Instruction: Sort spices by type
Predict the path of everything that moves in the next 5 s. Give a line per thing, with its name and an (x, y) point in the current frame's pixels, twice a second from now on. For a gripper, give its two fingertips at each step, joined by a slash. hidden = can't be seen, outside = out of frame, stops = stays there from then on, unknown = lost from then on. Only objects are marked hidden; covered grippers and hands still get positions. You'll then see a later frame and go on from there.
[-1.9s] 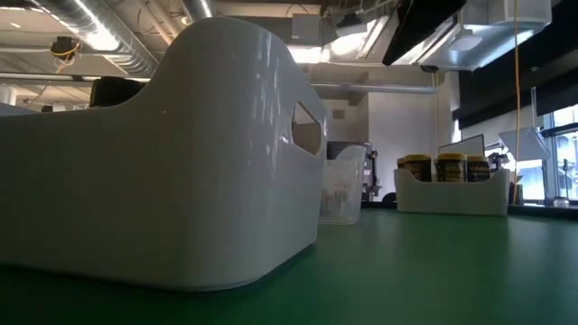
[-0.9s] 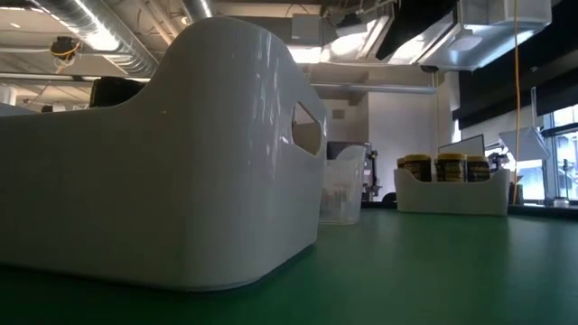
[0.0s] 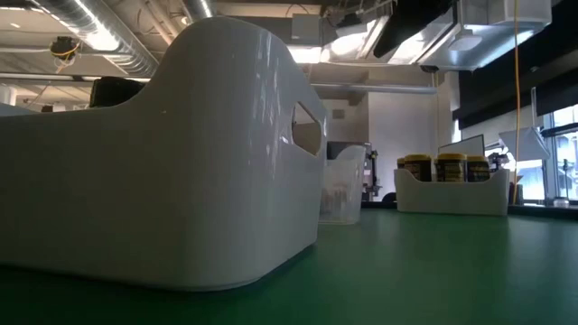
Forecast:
right gripper: (373, 54)/(378, 58) (373, 54)/(378, 58) (373, 54)/(378, 58) (373, 54)/(378, 58) (373, 54)/(378, 58) (372, 54)/(378, 58) (372, 54)/(378, 58) (369, 56)/(374, 60) (365, 59)/(370, 62) (344, 56)/(350, 60) (266, 42)/(273, 48)

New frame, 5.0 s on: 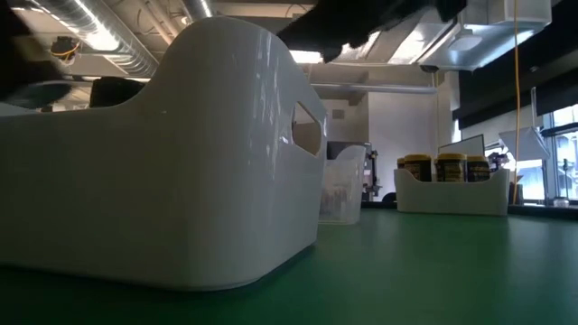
left gripper: (70, 87)/(54, 99) (170, 104)/(154, 110) (189, 107)/(173, 113) (189, 109)/(172, 115) (175, 114)/(157, 119) (163, 116)/(143, 122) (148, 127)/(121, 129) (135, 136)/(104, 136) (135, 140)/(107, 140) (152, 117)/(122, 122) (121, 126)/(92, 131)
right gripper: (266, 42)/(273, 48) (221, 72)/(230, 81) (193, 46)/(202, 59) (189, 50)/(198, 65) (195, 66)/(206, 82) (199, 72)/(212, 88) (211, 95)/(230, 110) (222, 114)/(245, 128) (226, 122)/(248, 134) (221, 108)/(244, 122) (183, 100)/(214, 116)

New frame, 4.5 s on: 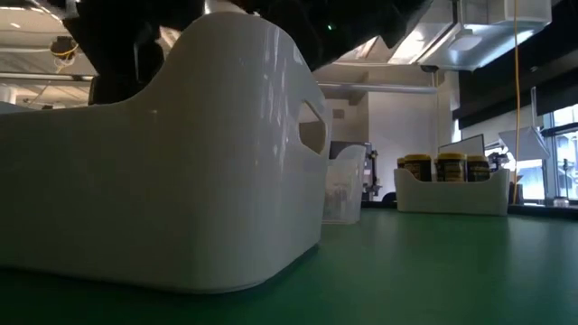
left gripper: (152, 117)/(122, 122) (121, 126)/(92, 131) (90, 135)/(62, 140) (59, 144)/(32, 149) (77, 153)/(50, 158) (81, 153)/(54, 158) (80, 159)/(53, 163) (82, 163)/(55, 168) (88, 165)/(61, 170) stops
right gripper: (221, 108)/(244, 122) (183, 100)/(214, 116) (145, 91)/(184, 110) (107, 83)/(154, 104) (135, 99)/(185, 122) (135, 101)/(185, 124) (133, 101)/(183, 125) (132, 102)/(181, 127) (138, 107)/(182, 129) (144, 111)/(183, 130) (144, 108)/(178, 124)

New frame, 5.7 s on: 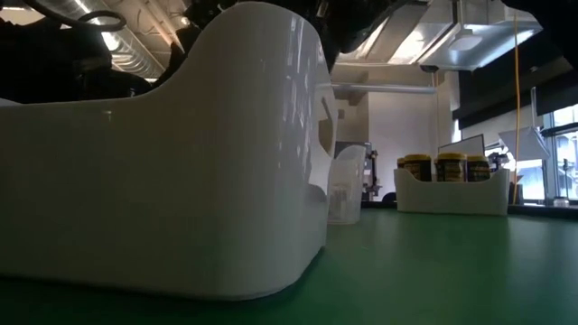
dark spice jar with yellow lid: hidden hidden hidden (172, 86) hidden (376, 65) (424, 82) (460, 112) (481, 138) (477, 159) (475, 170)
left gripper: (90, 167)/(63, 172) (90, 167)/(63, 172) (89, 166)/(62, 170) (87, 161)/(60, 165) (86, 158)/(59, 162) stops
right gripper: (152, 101)/(181, 116) (167, 113)/(194, 125) (167, 116)/(194, 127) (163, 86)/(190, 96) (218, 47)/(243, 56) (321, 48)/(343, 56) (414, 72)/(433, 78) (448, 101)/(468, 105) (468, 132)/(486, 128) (467, 155)/(486, 153) (466, 167)/(486, 165)

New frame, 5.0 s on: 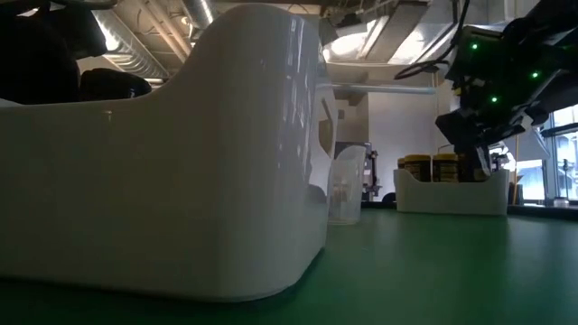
left gripper: (88, 155)/(61, 160) (88, 155)/(61, 160) (88, 155)/(61, 160) (88, 154)/(61, 159) (94, 141)/(67, 145) (111, 116)/(85, 121) (128, 100)/(106, 108) (146, 84)/(127, 95) (151, 77)/(137, 91) (148, 77)/(139, 92) (146, 75)/(139, 89)
right gripper: (466, 167)/(486, 165) (475, 167)/(495, 164) (476, 176)/(496, 173) (473, 176)/(494, 175) (463, 155)/(480, 154) (441, 117)/(453, 115) (419, 98)/(428, 99) (396, 80)/(404, 84) (404, 73)/(410, 78) (431, 74)/(436, 80) (443, 78)/(447, 83)

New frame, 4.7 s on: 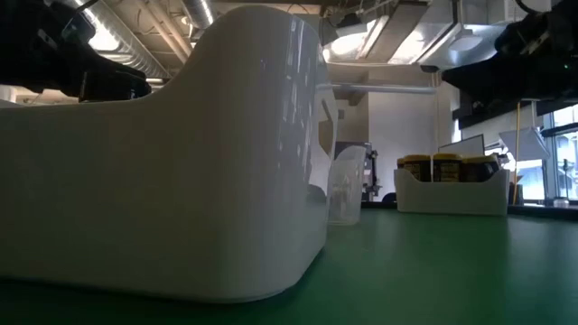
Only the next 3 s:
left gripper: (146, 77)/(140, 93) (146, 73)/(139, 86) (145, 70)/(138, 79) (144, 67)/(137, 72) stops
right gripper: (442, 75)/(446, 80) (443, 80)/(448, 85) (445, 85)/(449, 91) (447, 90)/(451, 96) stops

